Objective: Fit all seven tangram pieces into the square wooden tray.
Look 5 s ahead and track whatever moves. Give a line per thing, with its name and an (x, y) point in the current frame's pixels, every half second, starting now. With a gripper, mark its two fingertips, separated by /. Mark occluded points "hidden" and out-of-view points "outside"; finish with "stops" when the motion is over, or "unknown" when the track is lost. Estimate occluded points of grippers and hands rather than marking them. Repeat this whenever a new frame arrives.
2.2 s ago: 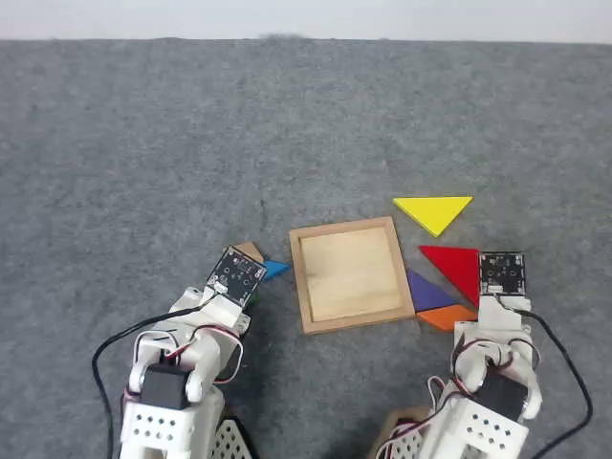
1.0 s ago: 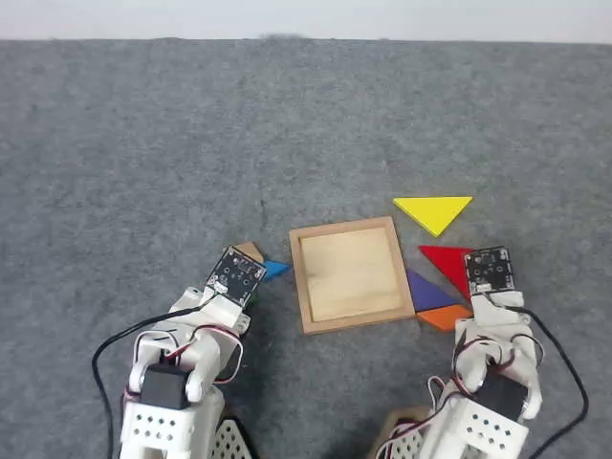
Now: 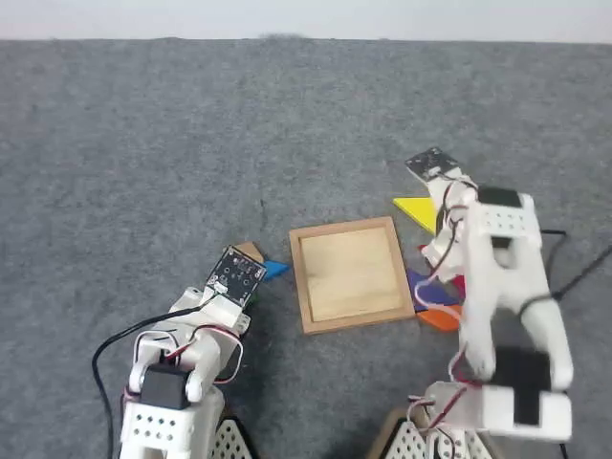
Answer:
right gripper: (455, 243)/(466, 235) (446, 262)/(467, 243) (442, 271)/(468, 246) (439, 278)/(469, 247) (442, 277)/(472, 248) (447, 274)/(476, 249) (453, 271)/(481, 250) (444, 281)/(475, 256) (441, 280)/(473, 255) (438, 271)/(467, 249) (432, 273)/(461, 247)

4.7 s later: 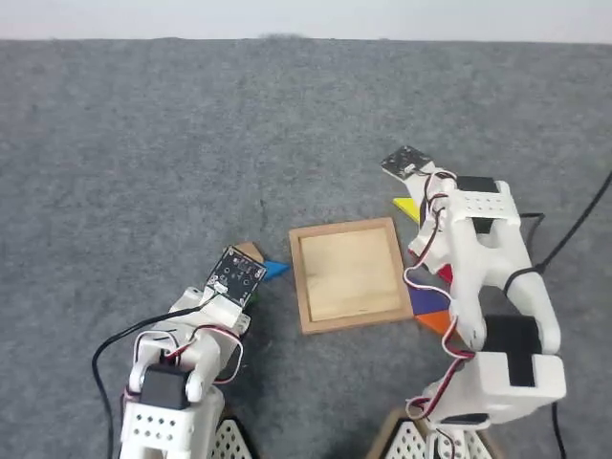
red large triangle: (449, 266) (447, 265) (464, 268) (479, 278) (492, 290) (493, 294) (492, 294) (490, 294) (486, 289) (486, 289) (488, 285)
right gripper: (435, 267)/(463, 245) (430, 276)/(459, 249) (444, 272)/(475, 250) (460, 273)/(495, 260) (476, 275)/(515, 275) (479, 281)/(519, 287) (475, 291)/(515, 295) (472, 291)/(513, 294) (458, 265)/(500, 266) (466, 253)/(506, 260) (466, 265)/(506, 270)

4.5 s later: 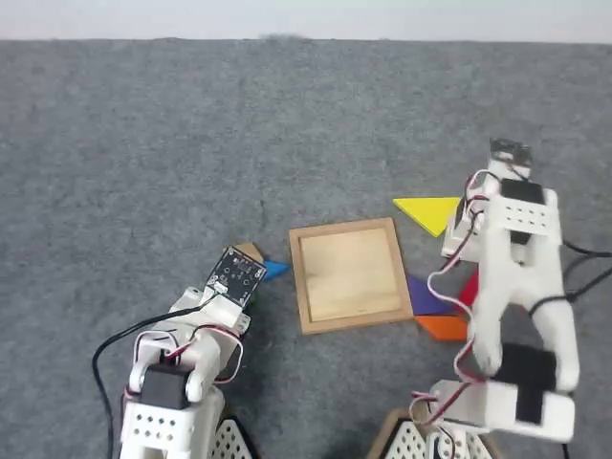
red large triangle: (486, 289) (488, 285) (491, 281) (495, 270) (502, 236) (454, 217) (369, 224) (359, 233) (350, 243) (337, 264) (333, 269)
right gripper: (466, 253)/(506, 260) (466, 265)/(506, 270) (466, 277)/(505, 280) (468, 279)/(506, 280) (481, 239)/(512, 240) (438, 220)/(463, 215) (356, 233)/(379, 217) (348, 242)/(373, 224) (340, 250)/(368, 229) (330, 262)/(357, 239) (344, 264)/(360, 251)

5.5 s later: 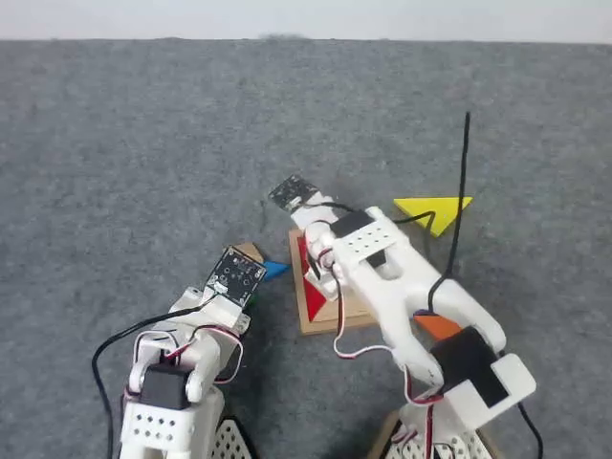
right gripper: (326, 279)/(337, 269) (391, 223)/(403, 214) (436, 221)/(438, 201) (442, 229)/(439, 192) (443, 243)/(445, 202) (431, 238)/(449, 205) (426, 228)/(460, 206) (419, 223)/(455, 204) (413, 219)/(451, 202) (412, 211)/(452, 201) (414, 195)/(454, 193)

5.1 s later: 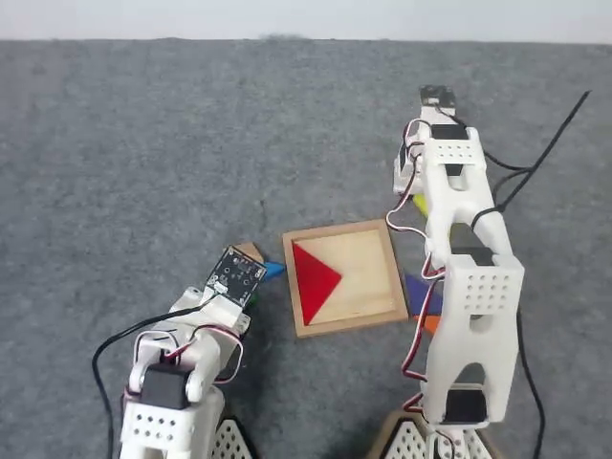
yellow large triangle: (437, 201) (441, 206) (439, 218) (438, 222) (437, 227) (443, 230) (441, 233) (441, 230) (441, 227) (437, 210) (435, 205)
right gripper: (414, 191)/(454, 191) (425, 190)/(462, 193) (412, 210)/(450, 203) (412, 218)/(447, 203) (411, 225)/(444, 203) (417, 244)/(446, 214) (422, 254)/(447, 221) (420, 249)/(447, 217) (418, 244)/(447, 214) (417, 215)/(452, 196) (415, 205)/(452, 191)

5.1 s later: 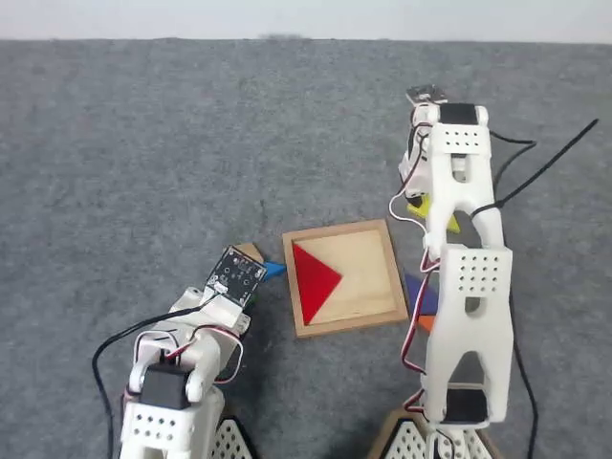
yellow large triangle: (434, 205) (434, 206) (434, 207) (437, 205) (439, 205) (438, 206) (438, 209) (441, 216) (445, 223) stops
right gripper: (415, 205)/(451, 190) (407, 211)/(444, 194) (404, 213)/(442, 197) (407, 211)/(447, 197) (407, 208)/(449, 199) (405, 204)/(448, 201) (407, 208)/(449, 201) (412, 213)/(449, 198) (416, 236)/(447, 209) stops

